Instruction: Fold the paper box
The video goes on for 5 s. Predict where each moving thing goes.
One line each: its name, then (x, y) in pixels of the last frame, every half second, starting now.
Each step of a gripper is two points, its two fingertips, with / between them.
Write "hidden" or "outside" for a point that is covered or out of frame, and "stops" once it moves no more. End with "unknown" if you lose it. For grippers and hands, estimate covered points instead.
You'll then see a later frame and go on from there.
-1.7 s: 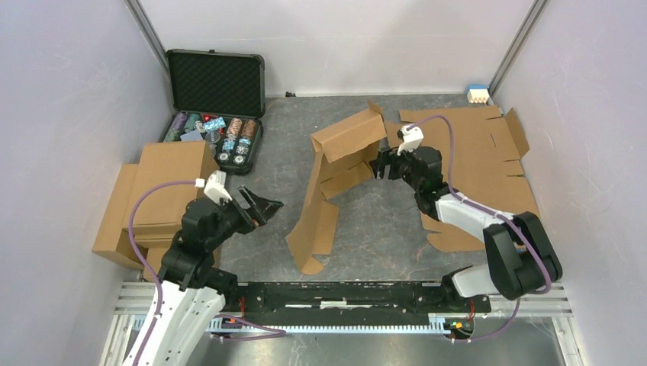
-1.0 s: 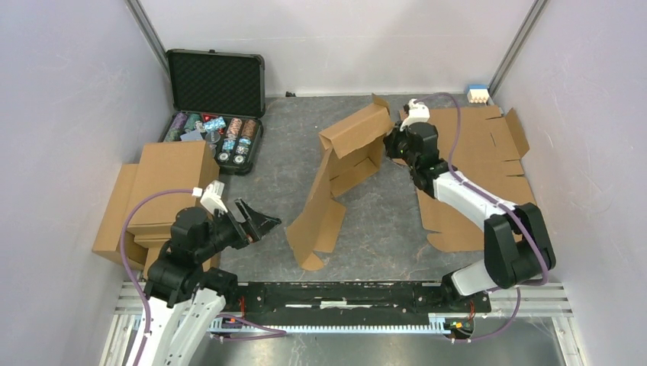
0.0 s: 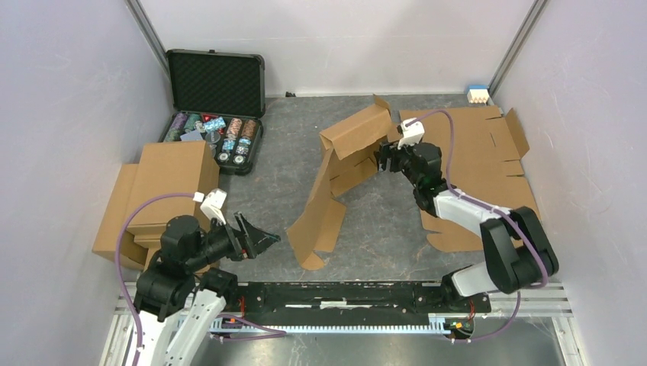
brown cardboard box with lid: (338, 178) (336, 178) (333, 177) (333, 179) (334, 179) (334, 179) (334, 179) (335, 184) (338, 194) (341, 202) (340, 205)
robot's left gripper: (262, 237)/(279, 236) (260, 238)/(278, 237) (258, 238)/(276, 237) (263, 238)/(281, 233) (266, 238)/(283, 230) (284, 235)/(304, 222) (304, 223)/(324, 212) (312, 222)/(312, 222) (292, 218)/(292, 218) (283, 225)/(288, 226) (282, 225)/(289, 225)
robot's right gripper: (377, 151)/(398, 145) (381, 138)/(381, 138) (385, 174)/(385, 174) (367, 187)/(381, 199) (376, 202)/(399, 193) (377, 200)/(401, 191) (389, 197)/(416, 189) (393, 199)/(420, 191) (393, 203)/(420, 195) (394, 212)/(413, 205) (397, 207)/(397, 207)

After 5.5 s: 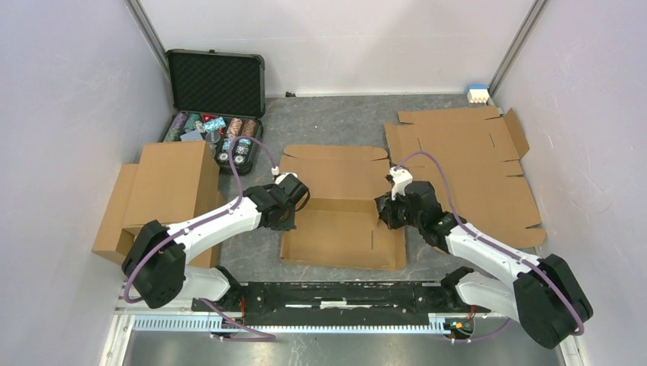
brown cardboard box with lid: (340, 206) (340, 206) (339, 206) (338, 206) (338, 206) (337, 205) (332, 199) stops
robot's left gripper: (285, 226)/(285, 226) (279, 225)/(285, 226) (294, 212)/(317, 219) (357, 252)/(373, 274) (369, 258)/(382, 281) (373, 256)/(383, 270) (367, 251)/(371, 254) (367, 251)/(368, 251) (367, 251)/(367, 251) (368, 250)/(368, 250) (359, 246)/(379, 255)
robot's right gripper: (379, 215)/(379, 215) (371, 217)/(371, 217) (376, 217)/(376, 217) (370, 214)/(370, 214) (369, 213)/(369, 213) (371, 212)/(371, 212) (371, 211)/(371, 211) (377, 211)/(384, 207) (388, 214)/(400, 209) (389, 213)/(389, 213) (389, 209)/(389, 209)

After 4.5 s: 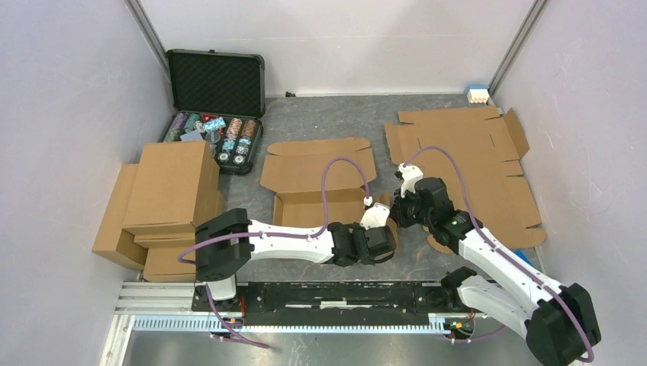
brown cardboard box with lid: (327, 198) (329, 199) (332, 199) (335, 200) (337, 201) (340, 204) (344, 207) (344, 207) (343, 202) (339, 200) (336, 198)
robot's left gripper: (368, 250)/(368, 250) (359, 246)/(379, 255) (309, 219)/(335, 225) (270, 230)/(288, 229) (286, 230)/(286, 230) (289, 229)/(289, 229) (289, 229)/(289, 229) (287, 229)/(287, 229) stops
robot's right gripper: (389, 213)/(389, 213) (389, 208)/(389, 208) (395, 206)/(395, 206) (393, 205)/(393, 205) (384, 204)/(384, 204) (370, 207)/(377, 205) (380, 210)/(391, 205) (425, 197)/(437, 196) (423, 219)/(432, 219) (401, 230)/(408, 231) (387, 225)/(393, 225)

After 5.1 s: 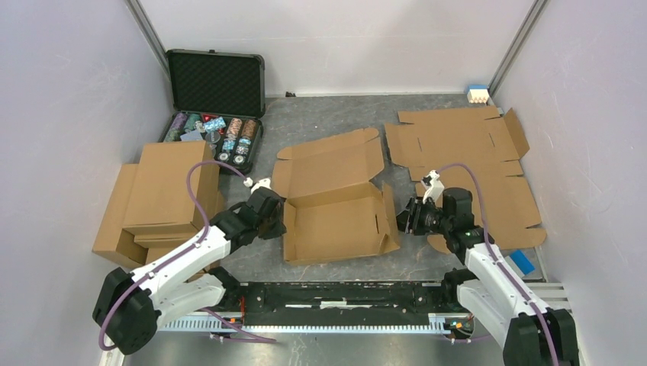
robot's left gripper: (284, 229)/(284, 229) (288, 228)/(288, 228) (288, 228)/(288, 228) (288, 228)/(288, 228) (287, 228)/(287, 228) (287, 228)/(287, 228) (288, 228)/(288, 228) (290, 228)/(290, 228) (291, 228)/(291, 228) (290, 231)/(297, 230) (274, 207)/(299, 199)
robot's right gripper: (388, 222)/(394, 222) (386, 227)/(395, 226) (381, 224)/(389, 223) (377, 223)/(386, 222) (377, 225)/(385, 225) (378, 222)/(386, 222) (377, 228)/(389, 226) (372, 230)/(389, 226) (377, 225)/(393, 221) stops

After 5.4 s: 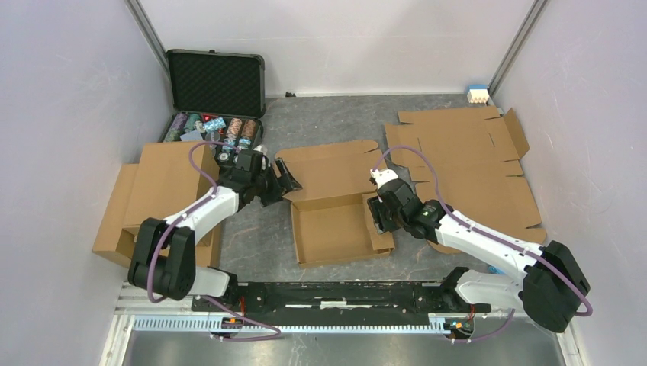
brown cardboard box with lid: (335, 202) (341, 203) (339, 206) (340, 209) (343, 221) (344, 222) (344, 223) (345, 223) (342, 221) (350, 210) (351, 203)
robot's left gripper: (284, 197)/(301, 188) (299, 193)/(299, 193) (295, 200)/(295, 200) (293, 204)/(294, 204) (289, 225)/(304, 222) (285, 229)/(304, 225) (274, 220)/(294, 211) (276, 219)/(288, 213) (288, 198)/(288, 198) (302, 182)/(302, 182) (306, 176)/(306, 176)
robot's right gripper: (376, 222)/(390, 216) (376, 223)/(390, 217) (379, 230)/(390, 225) (387, 224)/(387, 224) (388, 225)/(402, 217) (389, 216)/(389, 216) (383, 219)/(406, 208) (384, 188)/(410, 183) (378, 182)/(380, 182) (380, 170)/(388, 167) (384, 171)/(398, 167)

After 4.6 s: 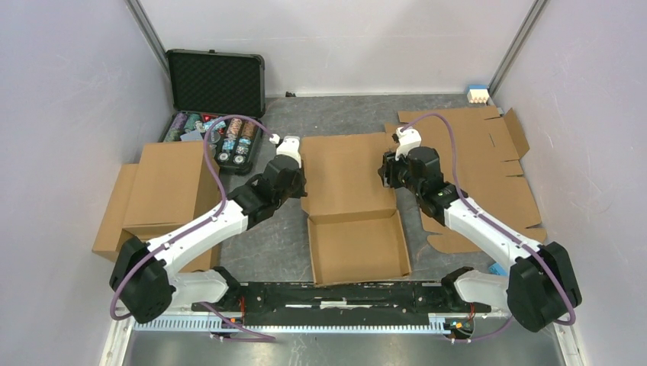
brown cardboard box with lid: (353, 207) (351, 202) (352, 201) (356, 202) (358, 205) (360, 205) (359, 205) (355, 205) (345, 176) (344, 181) (343, 190)
robot's left gripper: (304, 179)/(304, 179) (306, 176)/(306, 176) (292, 172)/(304, 173) (297, 162)/(305, 162) (305, 167)/(305, 167) (306, 166)/(306, 166) (305, 166)/(305, 166) (304, 166)/(304, 166) (298, 137)/(298, 137) (297, 146)/(297, 146) (296, 157)/(296, 157)
robot's right gripper: (380, 170)/(391, 167) (386, 169)/(398, 166) (397, 162)/(397, 162) (397, 163)/(397, 163) (393, 160)/(406, 157) (393, 152)/(407, 148) (398, 156)/(422, 149) (401, 156)/(401, 156) (395, 138)/(395, 138) (391, 144)/(391, 144) (394, 156)/(394, 156)

